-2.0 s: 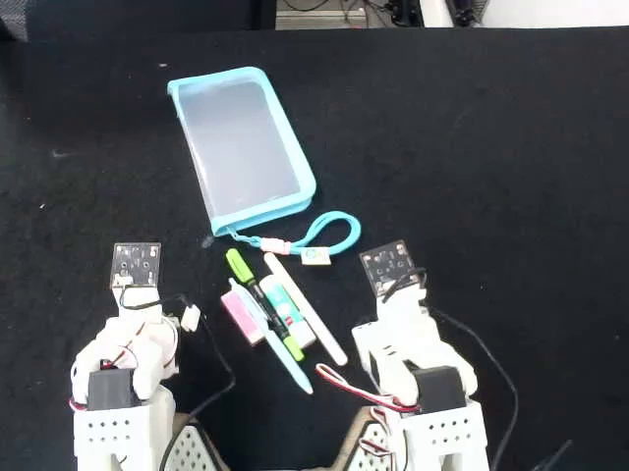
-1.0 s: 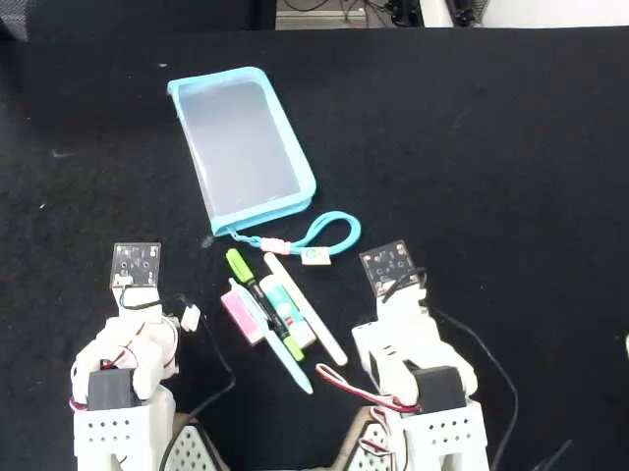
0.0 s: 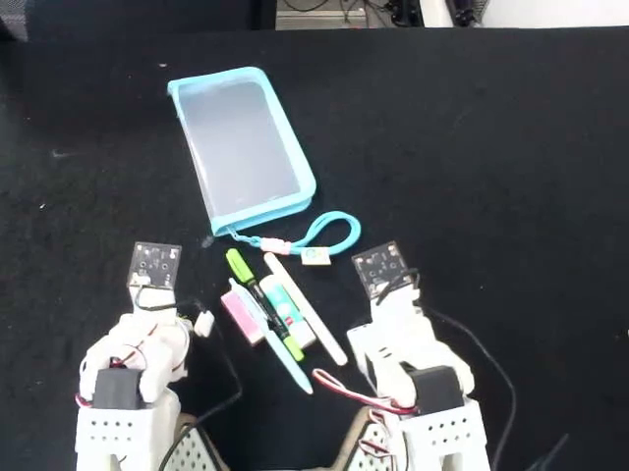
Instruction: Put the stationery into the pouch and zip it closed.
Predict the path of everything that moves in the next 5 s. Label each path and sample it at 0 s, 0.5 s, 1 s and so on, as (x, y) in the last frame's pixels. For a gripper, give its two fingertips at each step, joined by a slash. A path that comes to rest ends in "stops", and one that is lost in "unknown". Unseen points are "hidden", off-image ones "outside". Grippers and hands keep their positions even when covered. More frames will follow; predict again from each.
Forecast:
translucent pouch with blue zipper: (242, 150) (242, 150) (242, 150) (242, 150) (242, 150) (242, 150) (242, 150) (242, 148) (247, 141) (249, 130) (243, 132)
left gripper: (157, 316)/(165, 317) (135, 266)/(144, 265) (113, 216)/(123, 213) (148, 206)/(158, 205) (183, 213)/(191, 213) (142, 218)/(150, 219) (139, 220)/(146, 220) (139, 220)/(146, 220) (141, 211)/(149, 211) (153, 196)/(162, 194) (172, 205)/(196, 197)
right gripper: (364, 318)/(372, 314) (372, 264)/(398, 260) (379, 209)/(423, 207) (311, 184)/(351, 166) (279, 224)/(318, 205) (243, 232)/(283, 211) (237, 229)/(266, 210) (244, 223)/(257, 212) (246, 203)/(256, 196) (238, 172)/(248, 164) (225, 169)/(236, 160)

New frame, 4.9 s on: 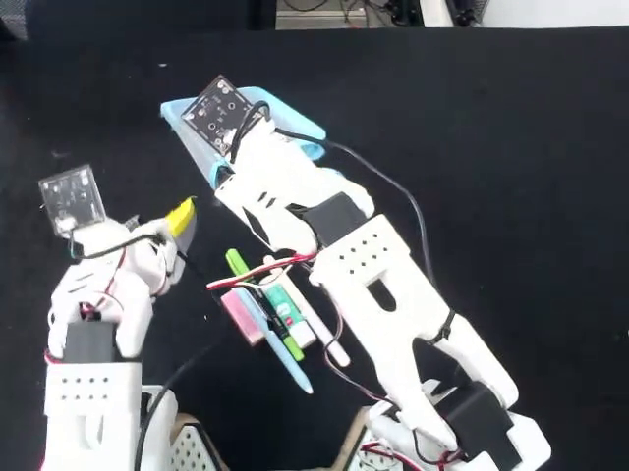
translucent pouch with blue zipper: (243, 132) (243, 132) (241, 132) (240, 133) (237, 133) (229, 135) (233, 147) (238, 153) (237, 155) (241, 158) (249, 152)
left gripper: (177, 205)/(193, 197) (153, 207)/(210, 197) (165, 192)/(217, 190) (166, 191)/(218, 190) (159, 185)/(213, 179) (163, 181)/(193, 178) (160, 159)/(173, 160) (161, 148)/(170, 146) (164, 143)/(172, 139) (169, 145)/(177, 139) (182, 147)/(191, 143)
right gripper: (225, 169)/(236, 160) (225, 169)/(236, 160) (220, 172)/(232, 162) (218, 174)/(230, 164) (216, 175)/(228, 165) (213, 177)/(226, 166) (214, 167)/(238, 154) (251, 150)/(281, 139) (212, 199)/(257, 169) (194, 201)/(245, 164) (204, 209)/(269, 156)

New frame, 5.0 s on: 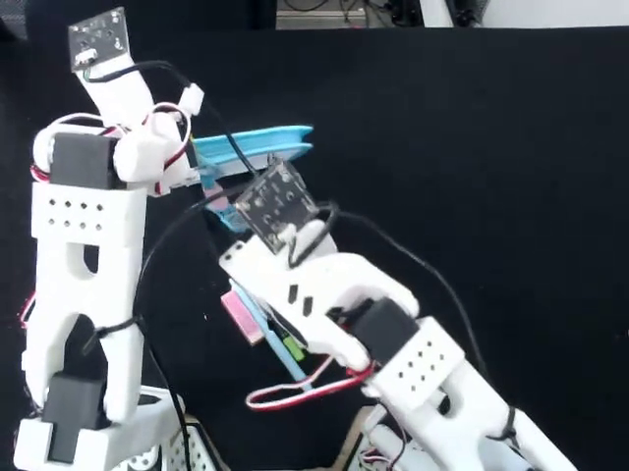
translucent pouch with blue zipper: (250, 151) (273, 154) (287, 150) (289, 138) (291, 131) (293, 143) (295, 163) (298, 169) (278, 160) (264, 154) (257, 177)
left gripper: (183, 147)/(192, 143) (212, 162)/(221, 159) (228, 167)/(236, 163) (227, 160)/(236, 156) (228, 157)/(236, 152) (231, 165)/(239, 160) (231, 177)/(239, 173) (233, 178)/(242, 174) (208, 173)/(217, 170) (189, 162)/(197, 157) (180, 165)/(188, 161)
right gripper: (204, 210)/(270, 155) (229, 201)/(288, 157) (250, 197)/(306, 159) (269, 199)/(325, 162) (275, 200)/(330, 165) (257, 200)/(300, 175) (267, 201)/(284, 192) (288, 194)/(307, 185) (327, 170)/(346, 157) (352, 153)/(371, 140) (340, 167)/(360, 154)

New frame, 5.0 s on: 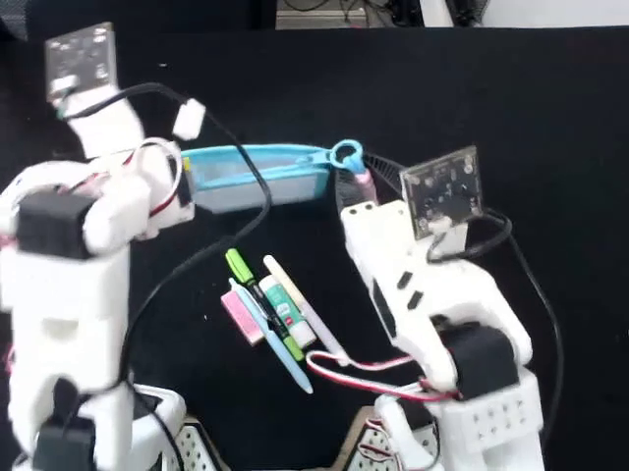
translucent pouch with blue zipper: (257, 178) (261, 176) (261, 176) (261, 177) (241, 174) (213, 169) (205, 168) (196, 166) (192, 165) (196, 167) (199, 168)
white pen: (307, 310) (307, 310) (307, 310) (307, 310) (307, 310) (308, 310) (312, 310) (317, 310) (354, 295) (387, 285) (386, 288)
left gripper: (179, 167)/(188, 163) (191, 144)/(199, 138) (193, 147)/(201, 141) (196, 149)/(203, 144) (176, 151)/(184, 146) (146, 153)/(155, 148) (136, 153)/(145, 148) (126, 152)/(134, 147) (120, 152)/(128, 147) (127, 154)/(135, 149) (131, 155)/(139, 150)
right gripper: (340, 167)/(361, 154) (334, 162)/(355, 154) (334, 167)/(367, 152) (333, 173)/(379, 149) (312, 213)/(355, 190) (284, 266)/(317, 248) (284, 269)/(310, 256) (285, 273)/(303, 263) (330, 256)/(343, 251) (371, 240)/(386, 237) (369, 243)/(384, 240)

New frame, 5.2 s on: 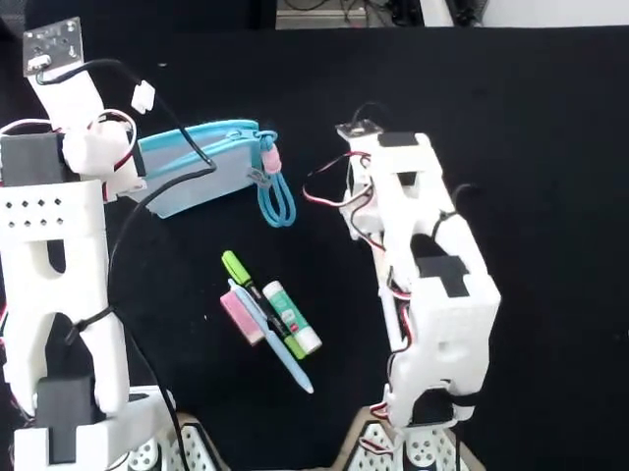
translucent pouch with blue zipper: (199, 168) (199, 171) (201, 179) (205, 195) (218, 197) (230, 196) (233, 193) (234, 190) (230, 187) (219, 181) (201, 172)
white pen: (385, 288) (383, 262) (364, 226) (289, 217) (274, 209) (248, 197) (240, 194) (236, 194) (229, 194) (219, 187) (202, 180)
left gripper: (131, 155)/(139, 150) (132, 163)/(140, 158) (133, 179)/(142, 175) (140, 205)/(148, 201) (159, 213)/(167, 210) (171, 211)/(179, 208) (174, 208)/(182, 205) (175, 206)/(183, 203) (171, 205)/(179, 202) (165, 204)/(173, 202) (156, 204)/(164, 201)
right gripper: (369, 243)/(383, 240) (365, 207)/(382, 203) (345, 169)/(365, 160) (284, 205)/(301, 184) (277, 208)/(293, 190) (242, 193)/(257, 176) (262, 186)/(285, 165) (297, 182)/(329, 155) (318, 232)/(361, 207) (282, 287)/(319, 265) (271, 302)/(295, 286)

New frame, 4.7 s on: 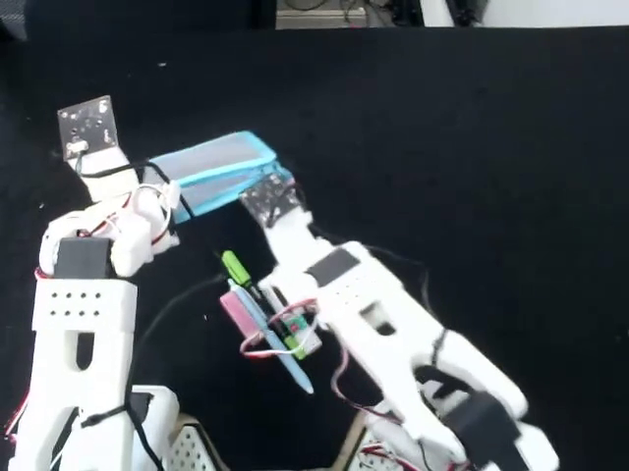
translucent pouch with blue zipper: (212, 177) (194, 170) (205, 177) (209, 180) (209, 180) (210, 181) (209, 183) (179, 178) (188, 179) (204, 181) (204, 181)
white pen: (213, 184) (195, 178) (206, 184) (210, 186) (210, 186) (211, 188) (210, 191) (181, 186) (190, 186) (205, 187) (205, 187)
green and white glue stick: (292, 317) (292, 317) (347, 301) (392, 296) (426, 294) hidden (445, 271) (437, 278) (415, 294) (395, 308) (395, 308)
left gripper: (162, 204)/(170, 201) (152, 204)/(160, 201) (157, 205)/(164, 203) (158, 206)/(166, 203) (158, 206)/(166, 203) (159, 206)/(167, 203) (155, 206)/(163, 203) (127, 204)/(134, 201) (136, 202)/(143, 199) (151, 201)/(159, 198) (151, 201)/(159, 198)
right gripper: (268, 298)/(302, 277) (272, 304)/(291, 292) (332, 281)/(352, 274) (375, 275)/(396, 269) (408, 274)/(428, 267) (432, 260)/(453, 257) (438, 250)/(459, 250) (426, 258)/(447, 257) (400, 270)/(422, 266) (377, 280)/(399, 275) (377, 279)/(401, 274)

